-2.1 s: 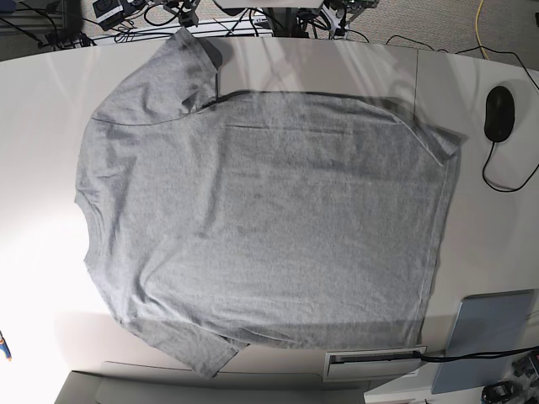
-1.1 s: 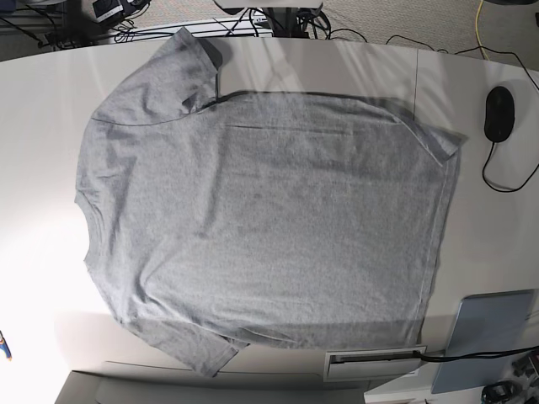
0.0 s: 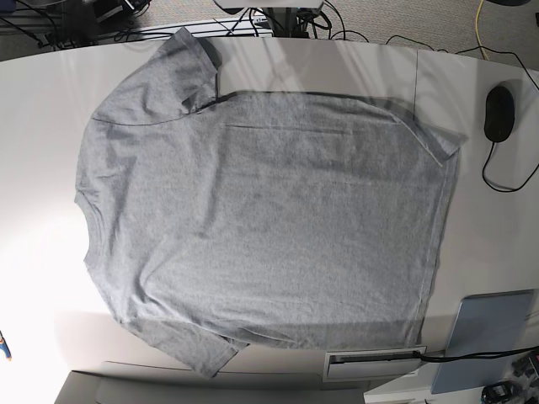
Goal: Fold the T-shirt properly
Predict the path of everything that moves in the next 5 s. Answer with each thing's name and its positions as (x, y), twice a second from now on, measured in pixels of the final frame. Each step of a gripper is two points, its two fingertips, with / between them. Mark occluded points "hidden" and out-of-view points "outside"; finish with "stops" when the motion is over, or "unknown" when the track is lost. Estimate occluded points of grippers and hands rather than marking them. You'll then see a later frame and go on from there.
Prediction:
robot's left gripper: outside (457, 24)/(445, 15) (427, 89)/(416, 69) (415, 130)/(406, 109) (449, 166)/(445, 146) (440, 174)/(433, 153) (443, 176)/(435, 157) (436, 163)/(436, 161) (442, 120)/(442, 118) (450, 112)/(450, 111) (469, 128)/(461, 101)
robot's right gripper: outside outside/(109, 10) (108, 60)/(96, 75) (115, 91)/(97, 115) (112, 91)/(93, 114) stops

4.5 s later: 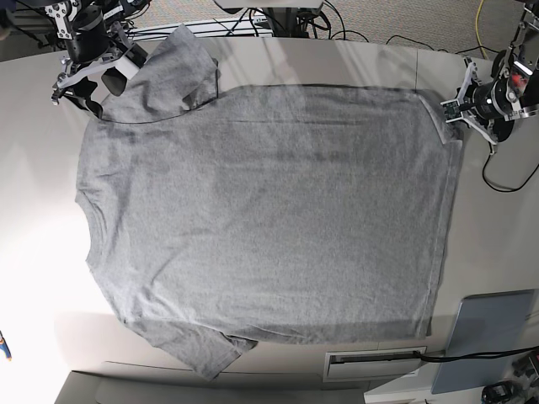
robot's left gripper: (450, 114)/(450, 112) (469, 128)/(461, 101) (449, 143)/(448, 115) (443, 139)/(444, 110) (442, 142)/(443, 115) (444, 128)/(444, 120) (447, 94)/(446, 92) (438, 86)/(438, 85) (425, 82)/(424, 81) (426, 87)/(426, 85) (426, 87)/(426, 85)
robot's right gripper: (111, 89)/(91, 112) (111, 89)/(91, 112) (111, 89)/(91, 112) (111, 89)/(91, 112) (111, 88)/(92, 111) (111, 88)/(92, 111) (110, 88)/(91, 111) (109, 82)/(93, 106) (118, 71)/(110, 96) (117, 75)/(110, 100) (132, 93)/(127, 109)

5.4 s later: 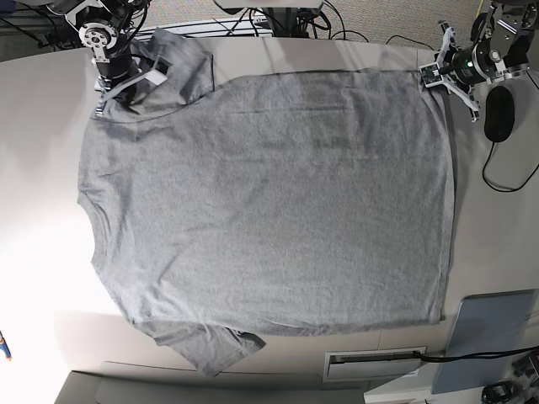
grey T-shirt: (263, 197) (260, 205) (261, 239) (263, 243) (265, 250) (264, 254) (264, 255) (264, 256) (264, 256) (257, 235) (245, 200)
robot's left gripper: (427, 86)/(426, 85) (463, 123)/(462, 122) (476, 164)/(475, 163) (452, 190)/(451, 189) (460, 227)/(459, 227) (465, 249)/(464, 248) (452, 255)/(450, 255) (461, 253)/(438, 245) (428, 222)/(427, 222) (423, 190)/(422, 190) (417, 122)/(417, 122)
robot's right gripper: (119, 98)/(119, 99) (100, 112)/(99, 113) (81, 164)/(80, 165) (92, 194)/(91, 195) (111, 228)/(111, 229) (122, 240)/(122, 241) (122, 240)/(121, 241) (114, 240)/(98, 250) (123, 219)/(122, 220) (106, 183)/(105, 183) (96, 126)/(96, 126)

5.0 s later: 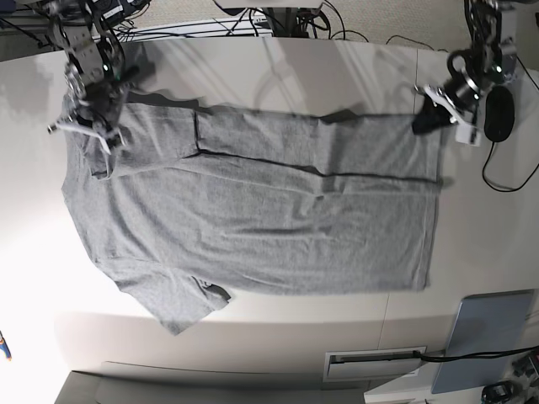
grey T-shirt: (245, 200) (246, 185) (248, 169) (249, 153) (250, 144) stops
robot's left gripper: (417, 122)/(417, 122) (416, 78)/(416, 78) (417, 78)/(416, 78) (438, 57)/(438, 57) (448, 38)/(447, 37) (461, 114)/(461, 114) (478, 183)/(460, 182) (467, 212)/(452, 215) (457, 224)/(442, 227) (454, 222)/(438, 224) (457, 217)/(442, 220)
robot's right gripper: (96, 126)/(96, 126) (86, 92)/(86, 92) (90, 134)/(90, 134) (79, 101)/(78, 101) (81, 94)/(80, 94) (77, 162)/(77, 162) (87, 198)/(67, 203) (131, 201)/(111, 205) (136, 200)/(116, 204) stops

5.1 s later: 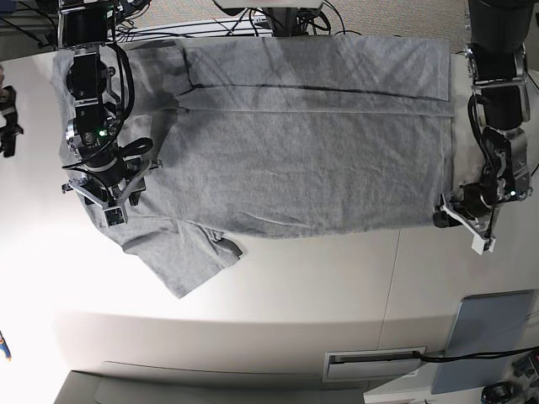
grey T-shirt: (250, 142) (250, 142) (250, 143) (250, 144) (250, 144) (250, 144) (246, 144) (239, 137) (237, 120) (234, 105) (232, 101)
robot's left gripper: (452, 215)/(437, 217) (432, 214)/(431, 214) (432, 213)/(431, 214) (432, 213)/(431, 214) (432, 213)/(431, 213) (432, 213)/(431, 213) (431, 217)/(430, 217) (440, 220)/(439, 220) (436, 180)/(435, 180) (430, 135)/(429, 135) (430, 132)/(429, 132)
robot's right gripper: (137, 197)/(117, 201) (137, 200)/(118, 205) (132, 233)/(115, 237) (122, 238)/(106, 239) (116, 240)/(100, 241) (112, 228)/(96, 230) (106, 233)/(104, 233) (81, 234)/(79, 235) (64, 181)/(62, 181) (54, 139)/(52, 140) (59, 120)/(57, 120)

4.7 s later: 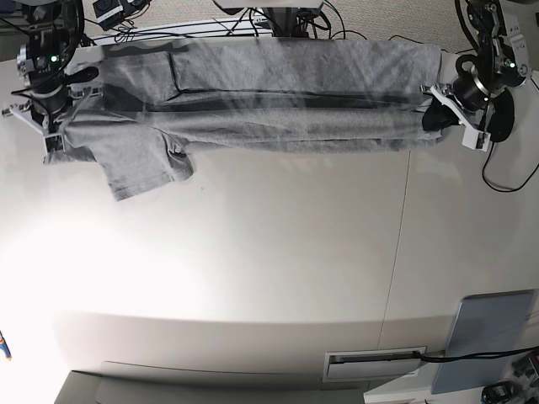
robot's left gripper: (430, 131)/(429, 131) (430, 132)/(429, 132) (430, 132)/(429, 131) (433, 130)/(430, 129) (443, 131)/(421, 127) stops
robot's right gripper: (61, 125)/(59, 125) (58, 112)/(56, 112) (60, 113)/(58, 113) (74, 115)/(58, 121) (83, 181)/(66, 185) (121, 185)/(106, 189) (120, 183)/(119, 183) (127, 188)/(126, 189) (166, 100)/(165, 101) (180, 68)/(178, 69) (180, 59)/(179, 60)

